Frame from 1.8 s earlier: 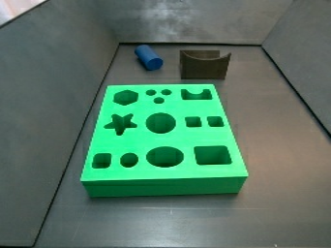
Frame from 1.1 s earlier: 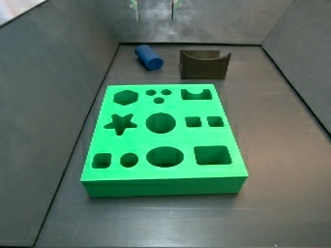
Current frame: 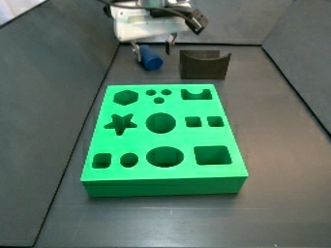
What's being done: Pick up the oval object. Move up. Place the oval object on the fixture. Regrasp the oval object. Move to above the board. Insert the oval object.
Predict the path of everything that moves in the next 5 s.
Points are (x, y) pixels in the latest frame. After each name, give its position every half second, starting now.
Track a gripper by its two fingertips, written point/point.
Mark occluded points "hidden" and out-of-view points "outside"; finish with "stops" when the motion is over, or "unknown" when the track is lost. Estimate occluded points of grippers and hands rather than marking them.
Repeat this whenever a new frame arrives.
blue oval peg: (148, 57) (148, 57) (151, 57) (151, 57) (152, 51) (152, 41) (152, 25) (152, 8) (160, 1) (177, 1) (193, 1)
gripper: (168, 55)/(142, 60) (166, 62)/(142, 68) (161, 63)/(150, 66) (161, 64)/(150, 67) (162, 62)/(151, 65) (162, 47)/(150, 50) (163, 33)/(150, 36) (162, 10)/(149, 13) outside/(154, 2) outside/(171, 1) (205, 0)/(188, 2)

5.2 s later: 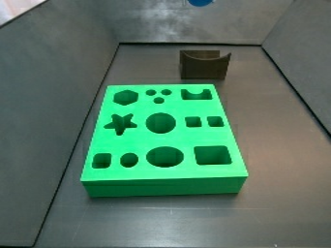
blue oval peg: (199, 1) (205, 2) (207, 10) (206, 22) (204, 34) (203, 52) (204, 55) stops
gripper: (208, 2)/(191, 4) (217, 6)/(201, 8) (219, 6)/(203, 7) (219, 7)/(203, 7) (215, 33)/(200, 32) (213, 56)/(200, 55) (214, 58)/(200, 58) (226, 48)/(194, 47) (232, 22)/(197, 22) (239, 1)/outside (238, 3)/outside

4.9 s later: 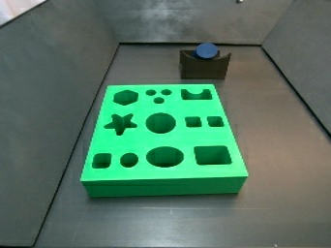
blue oval peg: (204, 57) (204, 57) (204, 57) (204, 57) (204, 57) (204, 57) (204, 57) (204, 57) (204, 49) (205, 39) (206, 33)
gripper: (238, 2)/outside (236, 3)/outside (234, 1)/outside outside outside (228, 3)/(192, 1) (222, 29)/(189, 29) (219, 49)/(188, 49) (219, 55)/(189, 56) (211, 52)/(198, 52) (215, 29)/(200, 29)

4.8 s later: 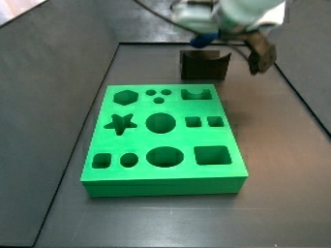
blue oval peg: (206, 33) hidden hidden hidden hidden hidden hidden (165, 2) (163, 19) (162, 42) (161, 75)
gripper: (213, 39)/(199, 39) (217, 12)/(202, 12) outside outside outside outside outside outside outside (183, 33)/(147, 30) (180, 71)/(146, 69)

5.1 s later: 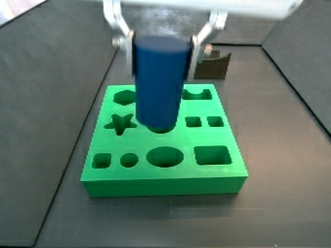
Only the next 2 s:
blue oval peg: (161, 82) (161, 105) (168, 125) (170, 136) (172, 148)
gripper: (179, 77)/(146, 75) (178, 102)/(147, 100) (183, 119)/(154, 118) (187, 134)/(160, 134) (185, 148)/(160, 148)

